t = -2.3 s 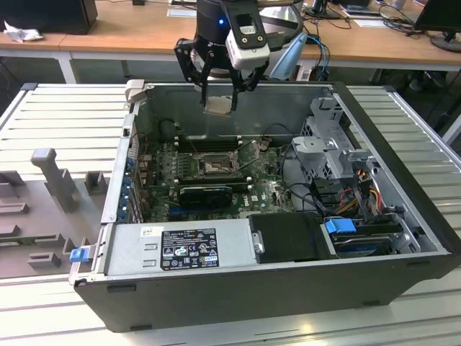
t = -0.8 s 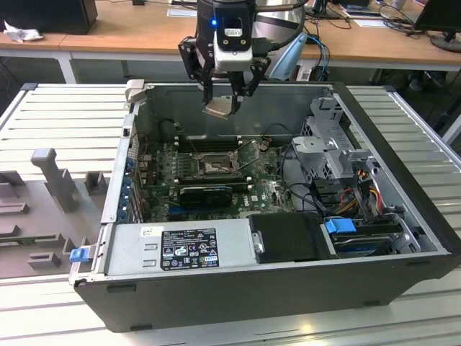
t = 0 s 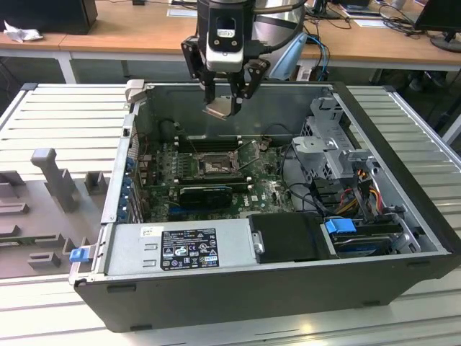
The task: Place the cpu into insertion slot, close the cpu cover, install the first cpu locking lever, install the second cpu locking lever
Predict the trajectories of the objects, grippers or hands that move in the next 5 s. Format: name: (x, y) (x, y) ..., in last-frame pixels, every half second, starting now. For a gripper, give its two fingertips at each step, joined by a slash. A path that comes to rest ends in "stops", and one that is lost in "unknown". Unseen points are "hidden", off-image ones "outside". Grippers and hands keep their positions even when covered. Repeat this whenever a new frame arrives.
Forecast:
square silver CPU: (220, 108) (220, 108) (221, 109) (221, 109) (221, 109) (222, 110) (222, 110) (222, 111) (223, 112) (223, 113) (223, 117)
gripper: (233, 113)/(212, 104) (234, 114)/(213, 104) (234, 115)/(214, 104) (234, 116)/(215, 104) (234, 117)/(216, 105) (233, 118)/(218, 105) (233, 119)/(219, 105) (233, 119)/(220, 105) (232, 121)/(221, 106) (232, 122)/(223, 107) (231, 127)/(223, 112)

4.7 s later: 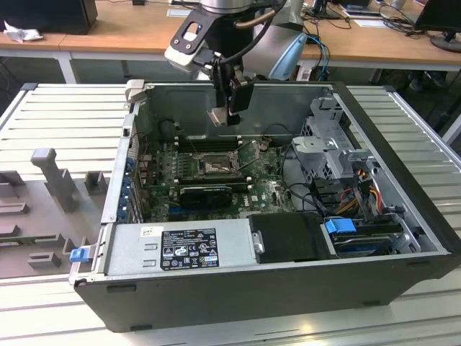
square silver CPU: (223, 115) (223, 119) (223, 123) (223, 128) (224, 133) (224, 137) (224, 140) (223, 144) (222, 148) (221, 152) (220, 154)
gripper: (232, 123)/(223, 108) (231, 128)/(223, 113) (230, 133)/(224, 117) (229, 137)/(224, 122) (228, 142)/(225, 126) (228, 147)/(225, 131) (227, 150)/(225, 134) (227, 153)/(224, 138) (226, 157)/(222, 142) (224, 161)/(221, 146) (223, 163)/(220, 148)

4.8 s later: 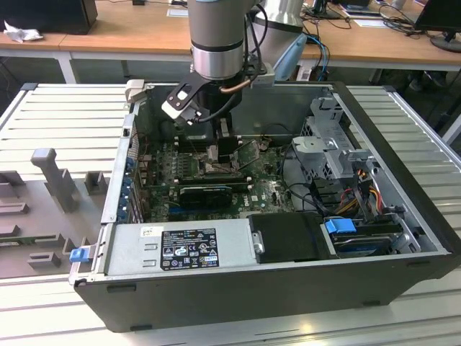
square silver CPU: (220, 154) (219, 156) (219, 157) (219, 158) (218, 159) (217, 160) stops
gripper: (223, 162)/(220, 147) (222, 165)/(220, 150) (222, 166)/(220, 151) (222, 166)/(219, 151) (221, 167)/(219, 153) (220, 169)/(218, 154) (219, 170)/(217, 155) stops

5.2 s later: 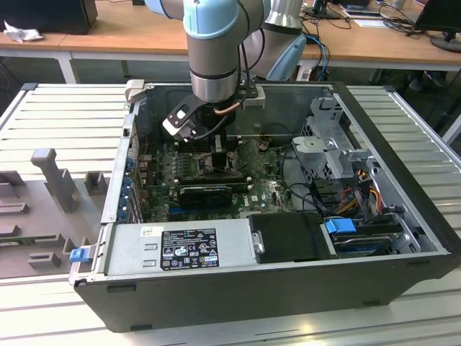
gripper: (219, 173)/(218, 158) (219, 173)/(218, 158) (219, 174)/(217, 157) (219, 173)/(218, 156) (219, 171)/(218, 154) (219, 167)/(218, 154) (219, 160)/(219, 158) (219, 157)/(219, 157) (219, 156)/(219, 155) (219, 155)/(219, 154) (224, 154)/(224, 154)

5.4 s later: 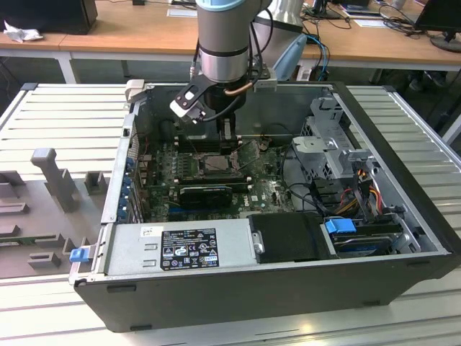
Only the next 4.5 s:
gripper: (226, 154)/(226, 154) (226, 152)/(226, 152) (226, 147)/(226, 146) (231, 146)/(231, 145) (239, 145)/(239, 145) (241, 145)/(241, 144) (242, 141)/(242, 141) (250, 142)/(250, 142) (260, 145)/(259, 144) (265, 146)/(265, 146)

